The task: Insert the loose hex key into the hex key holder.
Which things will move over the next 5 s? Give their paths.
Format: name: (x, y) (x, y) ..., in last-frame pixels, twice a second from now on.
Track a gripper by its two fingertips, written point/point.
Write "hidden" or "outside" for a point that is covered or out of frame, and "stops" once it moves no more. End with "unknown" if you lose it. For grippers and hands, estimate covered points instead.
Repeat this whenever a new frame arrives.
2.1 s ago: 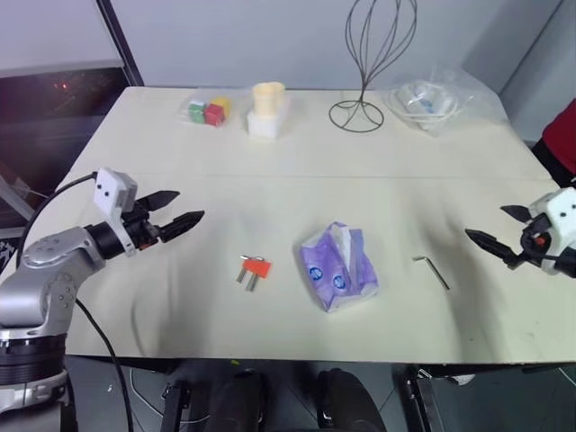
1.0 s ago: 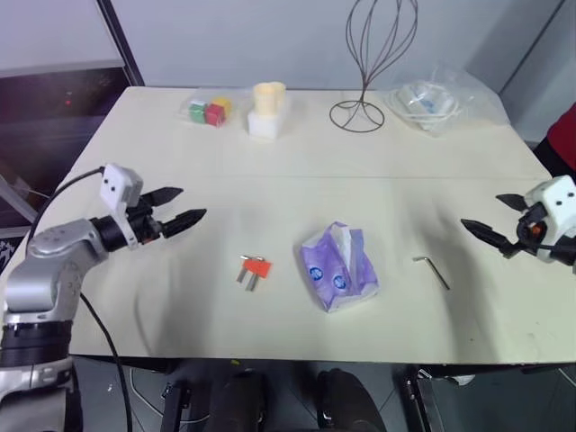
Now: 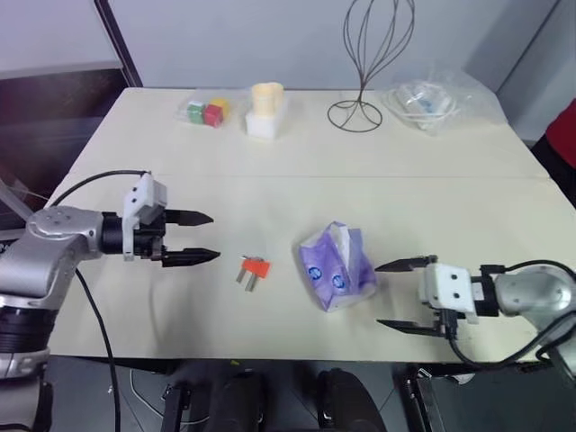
purple tissue pack: (338, 267) (337, 268) (369, 218) (483, 187) (494, 201) (495, 206) stops
orange hex key holder: (256, 268) (256, 268) (256, 268) (251, 270) (251, 270) (251, 270) (251, 270) (251, 270) (251, 270) (250, 270) (254, 255)
left gripper: (214, 220)/(220, 254) (220, 222)/(229, 256) (223, 220)/(233, 253) (243, 209)/(253, 240) (240, 213)/(253, 243) (228, 208)/(241, 237) (213, 225)/(223, 257) (189, 241)/(199, 276) (190, 243)/(202, 278) (190, 242)/(203, 276) (201, 228)/(214, 260)
right gripper: (374, 269)/(376, 320) (354, 283)/(347, 305) (372, 224)/(367, 234) (491, 187)/(478, 196) (496, 181)/(480, 194) (498, 167)/(457, 177) (387, 202)/(366, 237) (290, 242)/(278, 279) (272, 251)/(259, 285) (263, 254)/(253, 283) (263, 246)/(259, 263)

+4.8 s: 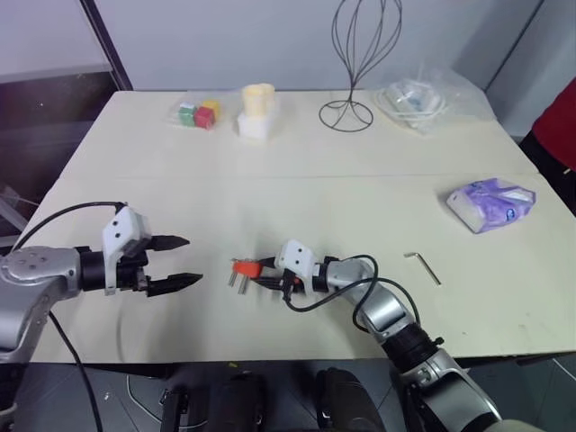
orange hex key holder: (247, 270) (270, 225) (292, 179) (291, 178) (291, 177) (285, 181) (279, 205) (280, 229) (281, 234) (283, 220) (296, 191)
silver hex key: (428, 266) (428, 266) (428, 266) (428, 266) (428, 266) (430, 268) (431, 268) (431, 268) (428, 269) (392, 230) (356, 177)
left gripper: (190, 241)/(203, 275) (224, 202)/(235, 228) (258, 164)/(266, 181) (281, 163)/(290, 180) (290, 174)/(296, 181) (284, 178)/(290, 184) (276, 202)/(283, 210) (277, 224)/(284, 235) (278, 228)/(285, 239) (280, 215)/(287, 225) (293, 187)/(301, 196)
right gripper: (256, 261)/(250, 278) (279, 215)/(277, 233) (301, 168)/(304, 187) (299, 167)/(302, 187) (299, 165)/(301, 185) (352, 163)/(343, 200) (410, 208)/(386, 238) (438, 250)/(412, 266) (431, 258)/(417, 266) (391, 218)/(384, 221) (359, 163)/(352, 165)

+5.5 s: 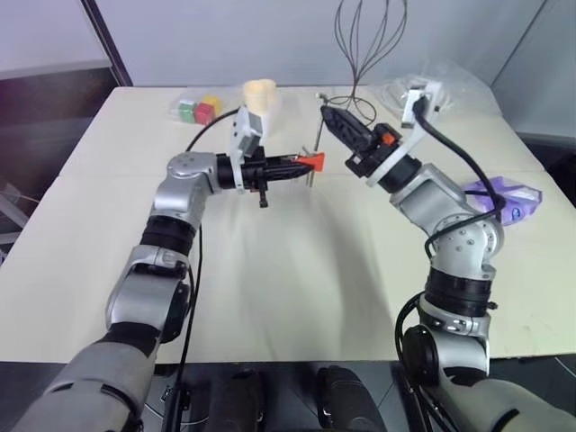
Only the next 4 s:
orange hex key holder: (310, 163) (311, 163) (310, 164) (310, 163) (309, 158) (307, 156) (301, 161) (272, 193) (249, 219)
silver hex key: (320, 123) (324, 128) (326, 128) (326, 130) (322, 143) (318, 154) (307, 166) (278, 199) (257, 220)
left gripper: (306, 159)/(314, 167) (307, 159)/(316, 167) (306, 160)/(315, 168) (306, 159)/(314, 167) (305, 154)/(314, 162) (303, 151)/(312, 160) (296, 156)/(305, 165) (270, 189)/(278, 196) (245, 215)/(256, 221)
right gripper: (328, 107)/(321, 108) (331, 112)/(325, 113) (333, 111)/(327, 112) (334, 112)/(328, 114) (331, 129)/(325, 132) (334, 138)/(326, 143) (359, 133)/(342, 147) (355, 169)/(341, 193) (345, 197)/(333, 229)

